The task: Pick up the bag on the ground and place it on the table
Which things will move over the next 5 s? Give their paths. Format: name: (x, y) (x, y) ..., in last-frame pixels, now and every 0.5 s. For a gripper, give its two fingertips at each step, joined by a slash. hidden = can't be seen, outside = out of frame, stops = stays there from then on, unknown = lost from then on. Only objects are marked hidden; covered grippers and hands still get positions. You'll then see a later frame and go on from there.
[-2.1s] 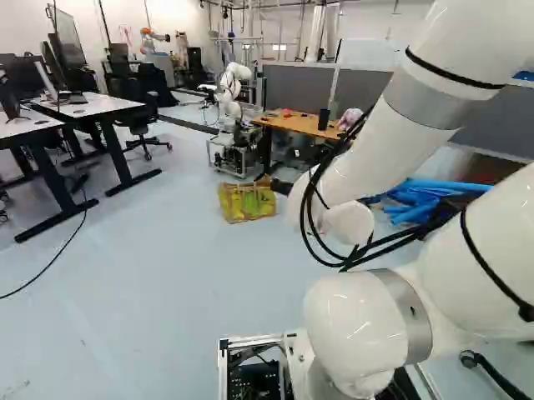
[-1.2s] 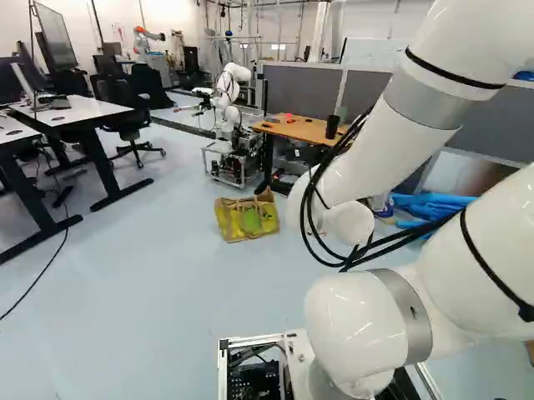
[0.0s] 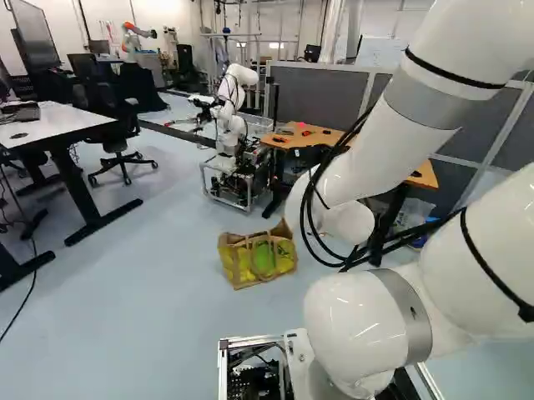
yellow and tan tote bag: (258, 258) (266, 274) (273, 288) (276, 298) stops
robot's right gripper: (276, 179)/(312, 178) (276, 179)/(312, 178) (276, 179)/(312, 178) (276, 179)/(312, 178) (275, 178)/(311, 177) (276, 184)/(310, 184) (276, 191)/(309, 193) (275, 197)/(306, 202) (271, 208)/(302, 214) (267, 219)/(298, 227) (265, 230)/(295, 238)

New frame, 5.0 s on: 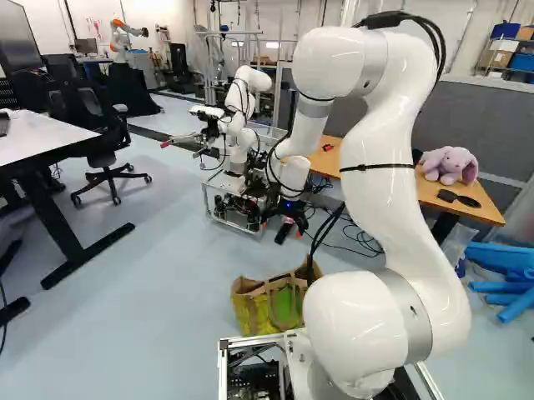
robot's right gripper: (265, 230)/(295, 239) (265, 236)/(294, 244) (264, 242)/(293, 250) (265, 246)/(292, 257) (266, 250)/(290, 265) (267, 253)/(286, 272) (270, 257)/(282, 278) (271, 262)/(279, 283) (271, 266)/(279, 288) (270, 270)/(278, 292) (270, 275)/(278, 296)

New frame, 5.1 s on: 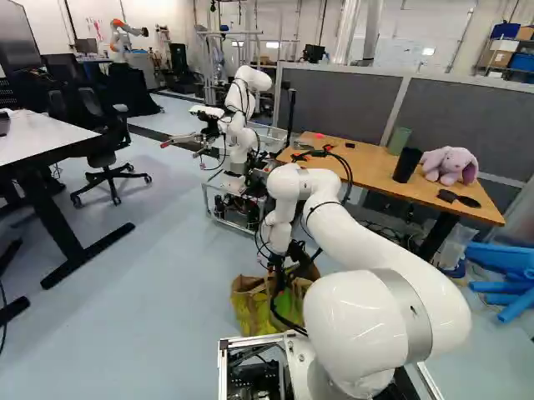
yellow and tan tote bag: (276, 302) (275, 302) (275, 302) (275, 298) (276, 292) (277, 287) (278, 283) (280, 278) (280, 273) (280, 267) (280, 262)
robot's right gripper: (270, 275)/(278, 297) (271, 285)/(274, 294) (273, 290)/(273, 290) (273, 286)/(273, 287) (274, 282)/(274, 283) (274, 278)/(274, 278) (275, 273)/(275, 274) (275, 268)/(276, 269) (276, 263)/(277, 264) (277, 258)/(278, 259) (277, 253)/(278, 253)

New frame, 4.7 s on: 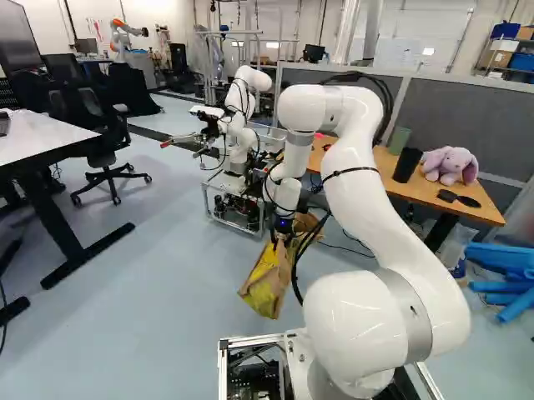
yellow and tan tote bag: (279, 265) (280, 260) (283, 254) (283, 248) (283, 242) (283, 235) (284, 227) (286, 223) (289, 219) stops
robot's right gripper: (277, 256)/(278, 256) (277, 251)/(278, 251) (278, 245)/(279, 245) (279, 239)/(280, 239) (279, 233)/(280, 233) (280, 226)/(281, 226) (280, 219)/(282, 219) (281, 214)/(282, 214) (283, 211)/(284, 211) stops

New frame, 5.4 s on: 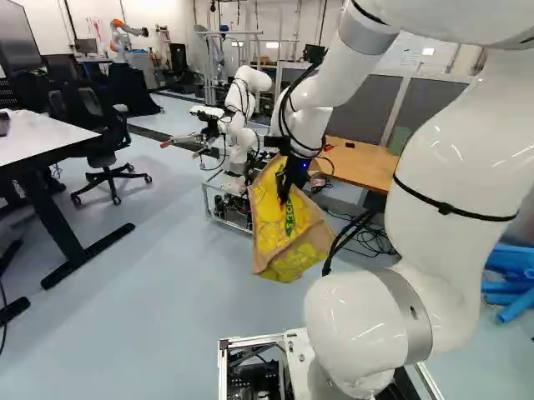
yellow and tan tote bag: (290, 219) (291, 212) (291, 207) (292, 200) (294, 194) (296, 186) (299, 177) (302, 168) (304, 156) (307, 146) (308, 144)
robot's right gripper: (281, 208)/(282, 208) (280, 202)/(282, 202) (280, 195)/(281, 195) (280, 187)/(281, 187) (280, 180)/(281, 180) (280, 171)/(282, 171) (281, 162)/(282, 163) (281, 152)/(283, 152) (282, 139)/(283, 139) (282, 125)/(284, 126) (282, 124)/(284, 125)

